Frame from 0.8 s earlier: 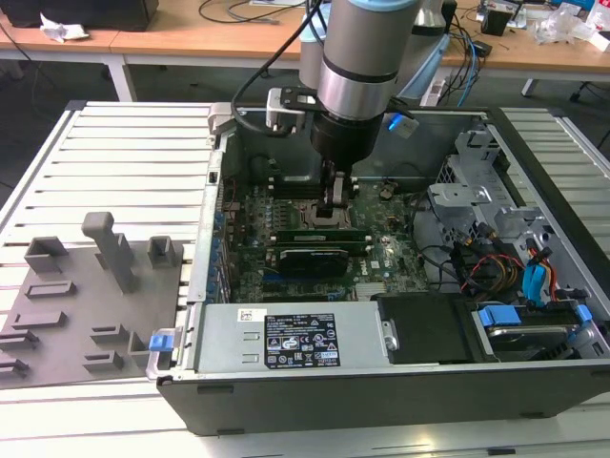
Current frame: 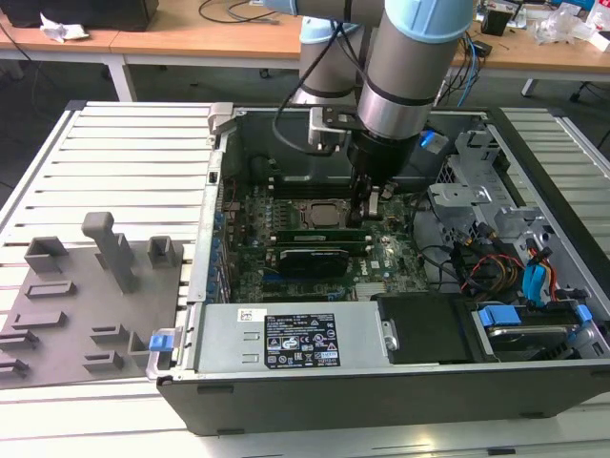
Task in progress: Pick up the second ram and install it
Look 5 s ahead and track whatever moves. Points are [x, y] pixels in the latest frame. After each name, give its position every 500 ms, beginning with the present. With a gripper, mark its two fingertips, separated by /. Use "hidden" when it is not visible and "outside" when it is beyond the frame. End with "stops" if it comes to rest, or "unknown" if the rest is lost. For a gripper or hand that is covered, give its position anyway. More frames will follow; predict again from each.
black robot gripper: [354, 227]/[353, 223] [355, 229]/[354, 226] [357, 231]/[356, 227] [354, 231]/[353, 227] [337, 230]/[337, 226] [323, 230]/[323, 226] [311, 230]/[311, 226] [300, 231]/[300, 227] [297, 234]/[297, 230] [300, 232]/[300, 228] [310, 232]/[310, 228]

